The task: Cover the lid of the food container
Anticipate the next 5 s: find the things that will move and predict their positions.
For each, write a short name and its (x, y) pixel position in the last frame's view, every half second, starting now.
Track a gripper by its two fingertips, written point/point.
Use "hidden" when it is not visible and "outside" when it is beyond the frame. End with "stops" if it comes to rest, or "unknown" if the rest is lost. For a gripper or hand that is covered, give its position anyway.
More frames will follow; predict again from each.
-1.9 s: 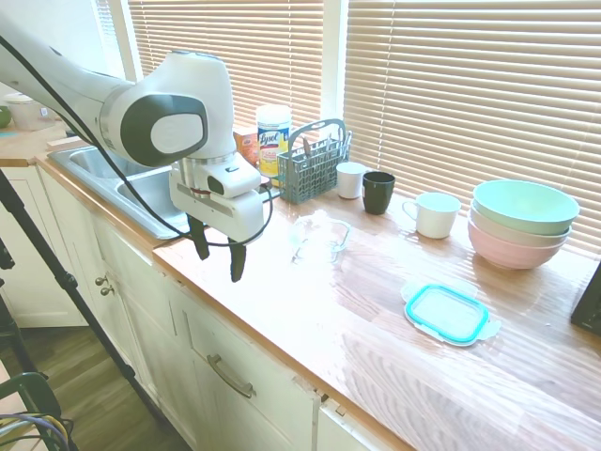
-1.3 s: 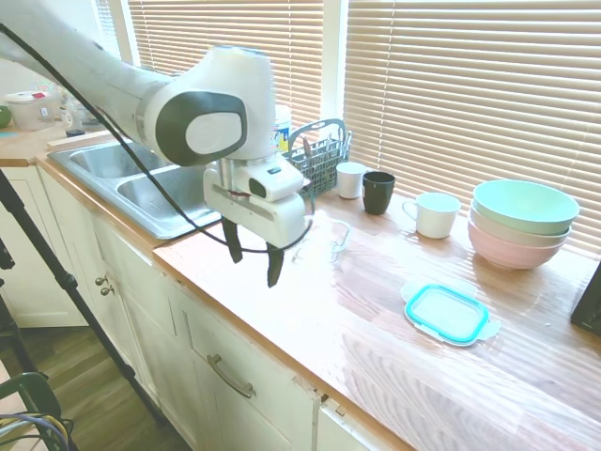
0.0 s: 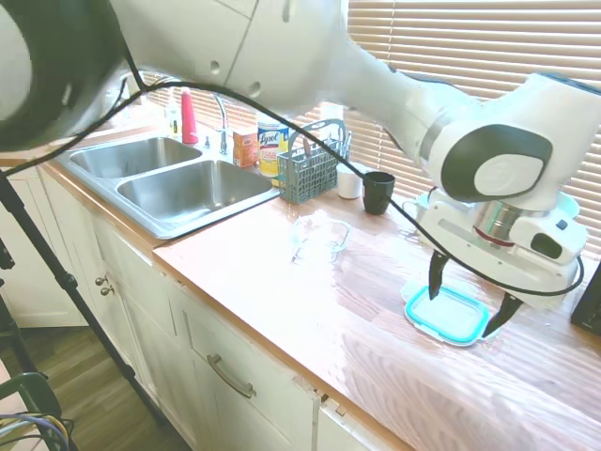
clear lid with blue rim: (447, 314) (447, 314) (447, 314) (447, 314) (447, 314) (447, 314) (441, 311) (437, 308) (432, 297) (432, 279) (418, 253)
gripper: (481, 329)/(435, 298) (504, 340)/(458, 306) (504, 330)/(460, 298) (501, 335)/(459, 303) (496, 330)/(456, 298) (498, 332)/(458, 300) (493, 330)/(467, 309) (479, 320)/(472, 314) (468, 304)/(468, 304) (470, 266)/(470, 266) (436, 218)/(436, 218)

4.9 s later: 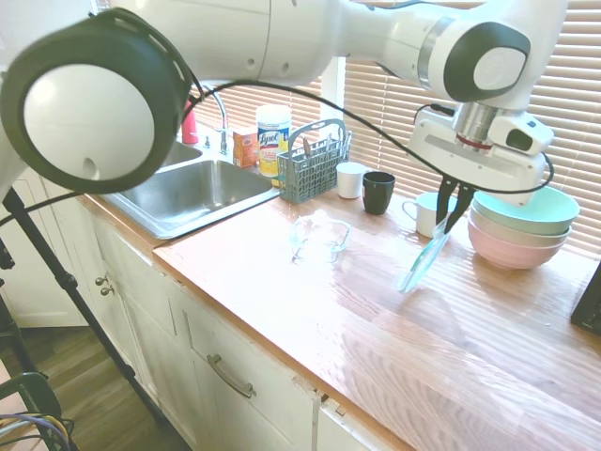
clear lid with blue rim: (424, 258) (403, 239) (378, 214) (372, 211) (365, 204) (363, 199) (367, 200) (366, 203) (365, 206) (362, 207) (354, 208)
gripper: (444, 228)/(444, 228) (413, 205)/(413, 205) (387, 181)/(387, 181) (378, 178)/(378, 178) (370, 168)/(370, 168) (368, 163)/(368, 163) (371, 164)/(371, 164) (373, 168)/(373, 168) (367, 171)/(367, 171) (365, 173)/(365, 173) (352, 174)/(352, 174)

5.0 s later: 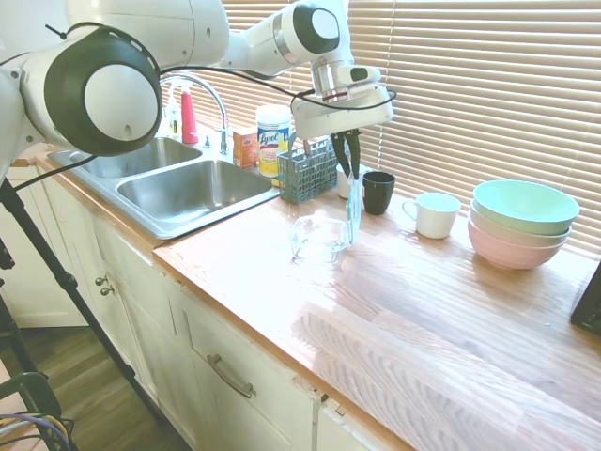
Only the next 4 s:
clear lid with blue rim: (354, 208) (341, 213) (329, 219) (318, 222) (317, 226) stops
gripper: (352, 174)/(352, 174) (334, 180)/(334, 180) (303, 197)/(303, 197) (287, 210)/(287, 210) (288, 216)/(288, 216) (285, 217)/(285, 217) (284, 215)/(281, 216) (281, 197)/(266, 199) (273, 194)/(245, 188)

